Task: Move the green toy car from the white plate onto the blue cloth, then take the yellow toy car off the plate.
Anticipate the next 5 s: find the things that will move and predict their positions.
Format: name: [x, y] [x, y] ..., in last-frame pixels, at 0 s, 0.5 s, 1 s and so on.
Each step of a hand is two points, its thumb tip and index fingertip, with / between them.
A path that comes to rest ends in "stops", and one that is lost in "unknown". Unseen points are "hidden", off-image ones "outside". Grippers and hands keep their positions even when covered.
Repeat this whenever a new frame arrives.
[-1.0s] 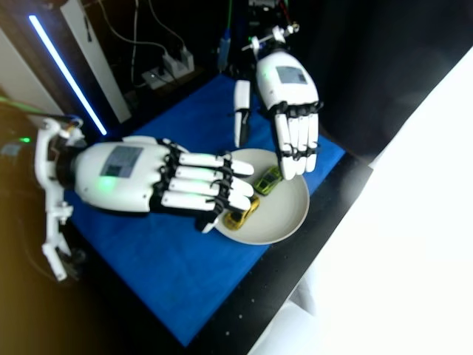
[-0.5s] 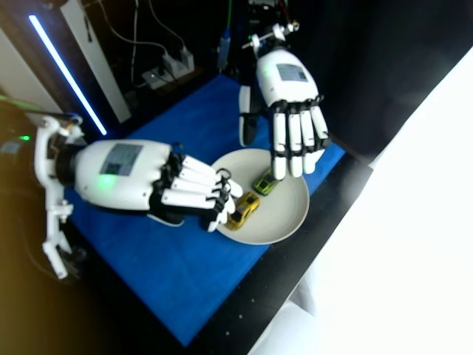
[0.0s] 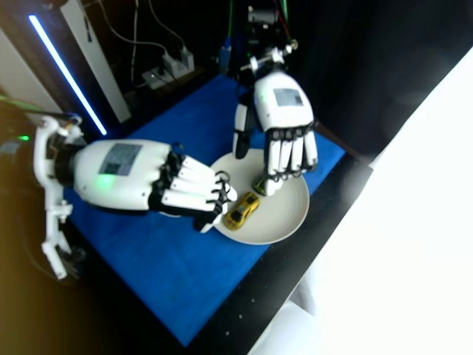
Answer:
green toy car: [269, 180] [269, 180] [269, 180] [269, 180] [268, 181] [266, 178] [261, 160] [239, 124] [224, 117] [200, 132] [193, 135]
left robot hand: [185, 212]/[201, 231] [184, 211]/[201, 229] [183, 210]/[200, 226] [183, 209]/[200, 224] [184, 205]/[199, 222] [182, 207]/[195, 225] [181, 206]/[192, 226] [178, 211]/[188, 230] [176, 211]/[189, 232] [180, 211]/[195, 235] [205, 210]/[225, 231]
right robot hand: [239, 157]/[269, 194] [243, 161]/[272, 197] [247, 166]/[274, 200] [251, 170]/[277, 203] [252, 174]/[271, 202] [256, 172]/[271, 188] [250, 153]/[264, 168] [224, 117]/[229, 130] [206, 105]/[211, 122] [187, 96]/[223, 124] [200, 94]/[240, 120]

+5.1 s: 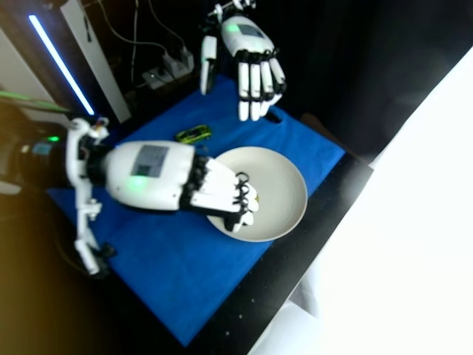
left robot hand: [211, 209]/[232, 230] [201, 232]/[222, 235] [225, 217]/[237, 232] [233, 213]/[251, 235] [235, 214]/[253, 238] [236, 215]/[256, 239] [236, 216]/[259, 240] [233, 213]/[253, 235] [202, 209]/[212, 227] [158, 195]/[159, 209] [146, 184]/[150, 201]
right robot hand: [205, 94]/[243, 120] [210, 96]/[245, 118] [209, 98]/[241, 119] [209, 99]/[240, 119] [214, 99]/[238, 115] [221, 99]/[236, 109] [229, 99]/[235, 102] [229, 100]/[234, 103] [228, 101]/[234, 104] [229, 99]/[234, 103] [230, 96]/[236, 101]

